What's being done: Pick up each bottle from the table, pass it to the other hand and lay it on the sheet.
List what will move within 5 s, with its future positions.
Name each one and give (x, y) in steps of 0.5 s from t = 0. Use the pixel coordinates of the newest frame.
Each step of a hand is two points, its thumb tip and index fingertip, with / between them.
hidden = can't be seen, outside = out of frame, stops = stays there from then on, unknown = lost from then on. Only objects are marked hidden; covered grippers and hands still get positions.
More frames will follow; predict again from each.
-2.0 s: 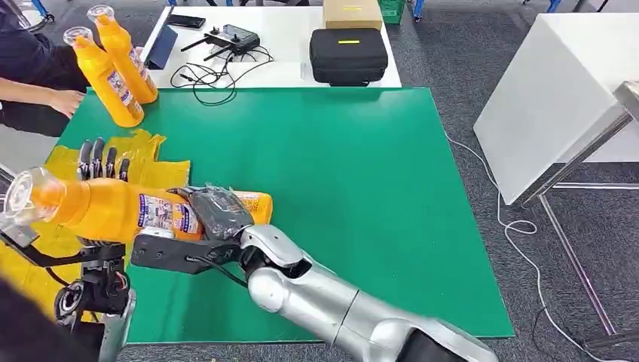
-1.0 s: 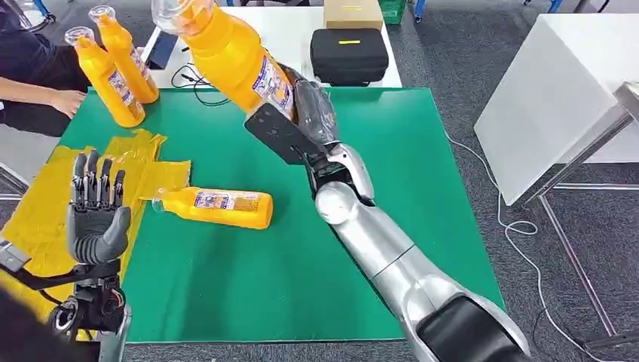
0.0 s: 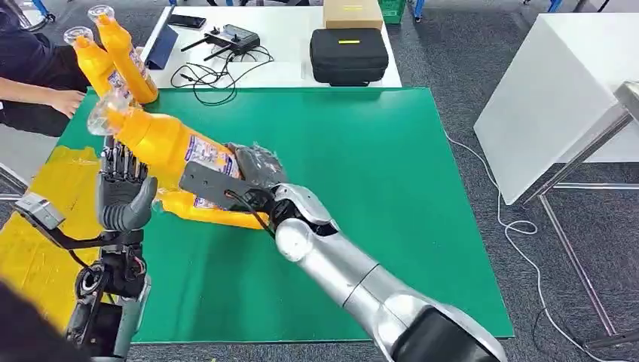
orange juice bottle: (175, 148) (167, 160) (160, 171) (156, 178) (143, 185) (136, 194) (133, 195) (112, 190) (70, 178) (99, 202) (128, 226)
left robot hand: (153, 178)/(146, 155) (158, 181)/(149, 150) (164, 185)/(152, 144) (167, 187)/(154, 141) (165, 192)/(165, 151) (165, 201)/(175, 176) (164, 204)/(175, 180) (142, 182)/(104, 147) (100, 190)/(96, 137) (129, 210)/(130, 165) (158, 230)/(164, 193)
right robot hand: (220, 186)/(222, 146) (216, 193)/(215, 154) (212, 200)/(209, 163) (210, 204)/(205, 167) (199, 214)/(192, 175) (193, 223)/(184, 184) (187, 226)/(172, 174) (190, 137)/(175, 66) (232, 98)/(212, 36) (241, 106)/(230, 47) (250, 114)/(248, 58)

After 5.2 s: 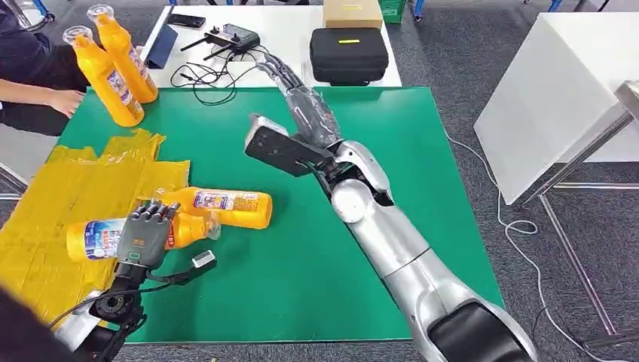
orange juice bottle: (140, 235) (149, 234) (166, 227) (168, 228) (170, 229) (171, 229) (85, 195) (38, 128) (68, 74) (85, 62) (85, 62)
left robot hand: (170, 238)/(178, 204) (174, 247)/(184, 200) (189, 250)/(178, 197) (173, 234)/(151, 177) (157, 217)/(124, 157) (12, 190)/(0, 163) (28, 184)/(19, 122) (56, 175)/(56, 115) (57, 190)/(52, 129) (43, 207)/(38, 143) (45, 205)/(41, 144)
right robot hand: (254, 117)/(256, 63) (261, 124)/(265, 74) (267, 130)/(271, 80) (273, 135)/(279, 86) (280, 139)/(288, 93) (283, 171)/(293, 132) (281, 182)/(291, 147) (232, 203)/(243, 171) (194, 256)/(196, 216) (190, 269)/(194, 229) (201, 256)/(205, 214)
human hand: (83, 93)/(85, 101) (83, 93)/(85, 101) (83, 93)/(85, 101) (78, 95)/(83, 104) (74, 98)/(82, 107) (93, 227)/(135, 211) (88, 205)/(115, 203) (35, 135)/(55, 135) (76, 107)/(89, 121) (87, 95)/(97, 108) (86, 96)/(94, 108)

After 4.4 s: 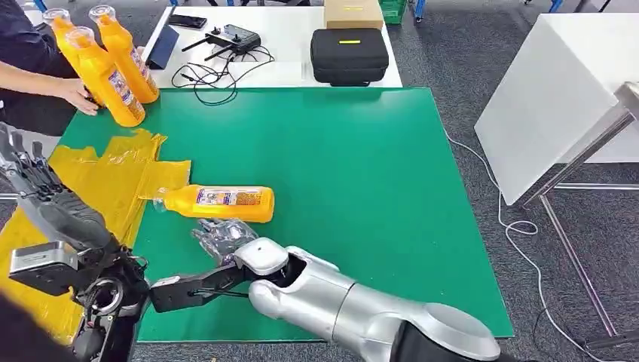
orange juice bottle: (85, 62) (85, 62) (85, 62) (85, 62) (85, 62) (87, 62) (107, 127) (128, 191) (95, 157) (66, 124) (50, 108)
orange juice bottle: (217, 203) (217, 203) (217, 203) (217, 203) (217, 203) (217, 203) (233, 203) (250, 204) (263, 205) stops
left robot hand: (43, 207)/(37, 143) (45, 206)/(40, 144) (47, 204)/(44, 145) (51, 205)/(50, 148) (63, 208)/(41, 158) (113, 187)/(45, 156) (121, 179)/(48, 151) (129, 172)/(51, 145) stops
right robot hand: (188, 272)/(192, 232) (199, 259)/(202, 217) (211, 246)/(213, 203) (221, 235)/(223, 192) (218, 236)/(219, 193) (218, 234)/(221, 189) (221, 230)/(226, 187) (224, 226)/(232, 184) (237, 229)/(242, 189) (262, 229)/(269, 192) (282, 227)/(287, 193)
human hand: (87, 95)/(98, 108) (86, 96)/(95, 108) (85, 97)/(92, 107) (85, 98)/(90, 107) (85, 94)/(90, 103) (62, 33)/(63, 19) (71, 108)/(80, 90) (80, 183)/(97, 162) (53, 147)/(71, 134) (29, 121)/(41, 103) (10, 100)/(23, 82)

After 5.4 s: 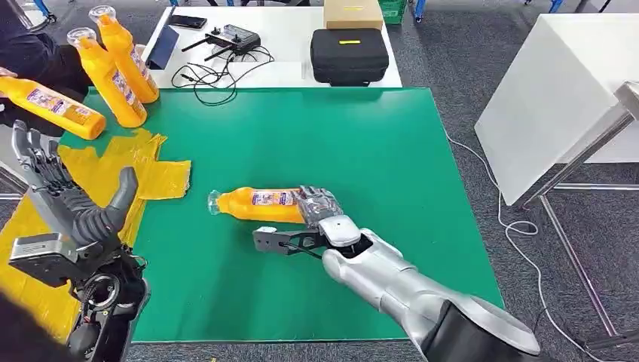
orange juice bottle: (46, 104) (76, 126) (120, 153) (134, 163) (135, 165) (158, 177) (139, 170) (40, 80) (91, 62) stops
orange juice bottle: (271, 204) (277, 219) (275, 221) (274, 222) (274, 221) (283, 224) (291, 227) stops
left robot hand: (129, 167)/(53, 141) (123, 168)/(49, 143) (117, 173)/(43, 148) (114, 177)/(38, 152) (101, 185)/(20, 162) (89, 187)/(5, 167) (87, 182)/(2, 160) (90, 180)/(8, 159) (83, 188)/(0, 172) (83, 185)/(0, 169) (82, 181)/(0, 166)
right robot hand: (288, 226)/(293, 192) (291, 232)/(299, 198) (287, 236)/(292, 199) (283, 230)/(291, 192) (276, 187)/(286, 140) (256, 148)/(263, 88) (236, 145)/(241, 84) (256, 196)/(264, 148) (276, 222)/(282, 178) (279, 232)/(283, 191) (284, 243)/(287, 204)
human hand: (4, 94)/(17, 75) (33, 118)/(47, 102) (78, 142)/(92, 123) (91, 151)/(105, 131) (91, 153)/(105, 132) (115, 164)/(129, 143) (94, 157)/(109, 133) outside (64, 31)/(77, 14) (74, 68)/(79, 65) (83, 99)/(83, 108)

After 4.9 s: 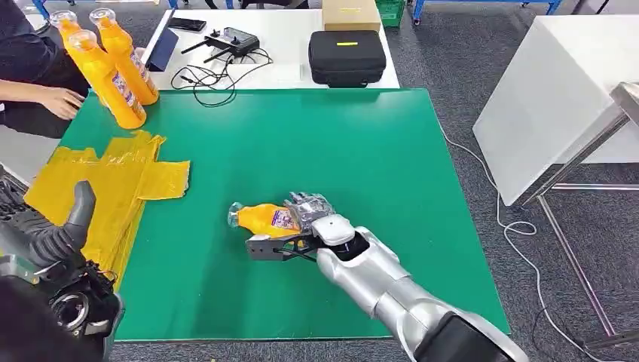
orange juice bottle: (291, 225) (296, 228) (300, 230) (302, 228) (300, 227) (296, 190) (264, 133) (221, 133) (182, 169) (170, 188) (172, 196)
left robot hand: (84, 182)/(0, 167) (82, 177)/(0, 162) (85, 173)/(0, 158) (91, 170)/(8, 156) (138, 172)/(88, 152) (158, 187)/(139, 168) (175, 202)/(181, 183) (181, 206)/(189, 184) (183, 207)/(191, 179) (184, 210)/(191, 174) (186, 211)/(188, 169)
right robot hand: (282, 240)/(285, 202) (297, 245)/(301, 207) (313, 246)/(321, 207) (319, 246)/(326, 212) (323, 244)/(324, 210) (324, 216)/(322, 176) (304, 176)/(301, 120) (269, 179)/(265, 120) (234, 208)/(228, 158) (221, 224)/(214, 178) (223, 229)/(215, 184)
human hand: (83, 97)/(81, 106) (85, 102)/(86, 113) (87, 106)/(89, 117) (87, 108)/(89, 119) (84, 107)/(86, 118) (83, 104)/(85, 115) stops

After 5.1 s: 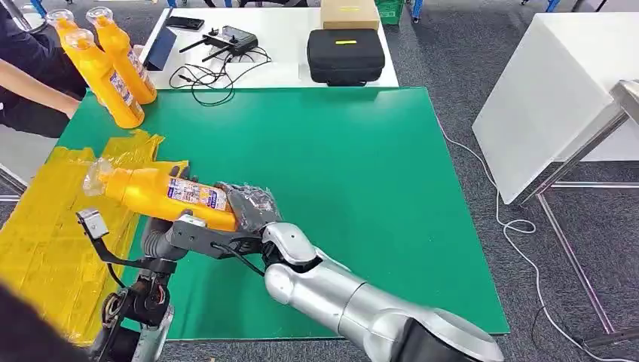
orange juice bottle: (173, 197) (172, 197) (156, 210) (150, 217) (114, 224) (79, 223) (65, 216) (91, 225) (117, 234) (126, 229) (130, 223)
left robot hand: (187, 211)/(188, 168) (187, 211)/(187, 168) (175, 218)/(186, 191) (170, 222)/(183, 200) (142, 224)/(139, 205) (110, 228)/(95, 197) (92, 236)/(79, 178) (115, 243)/(107, 191) (138, 249)/(134, 203) (145, 247)/(134, 203) (147, 245)/(128, 200)
right robot hand: (224, 230)/(216, 184) (224, 231)/(215, 184) (210, 244)/(203, 196) (205, 250)/(198, 203) (234, 204)/(243, 146) (295, 158)/(311, 95) (371, 140)/(376, 83) (358, 157)/(362, 99) (346, 174)/(348, 116) (345, 186)/(347, 128) (347, 194)/(348, 137)
human hand: (81, 101)/(83, 112) (81, 101)/(83, 112) (81, 101)/(83, 112) (81, 101)/(83, 112) (81, 101)/(83, 112) (81, 101)/(83, 112) (82, 101)/(84, 112) (81, 102)/(83, 112) (81, 102)/(83, 112) (69, 104)/(75, 114) (58, 105)/(68, 115)

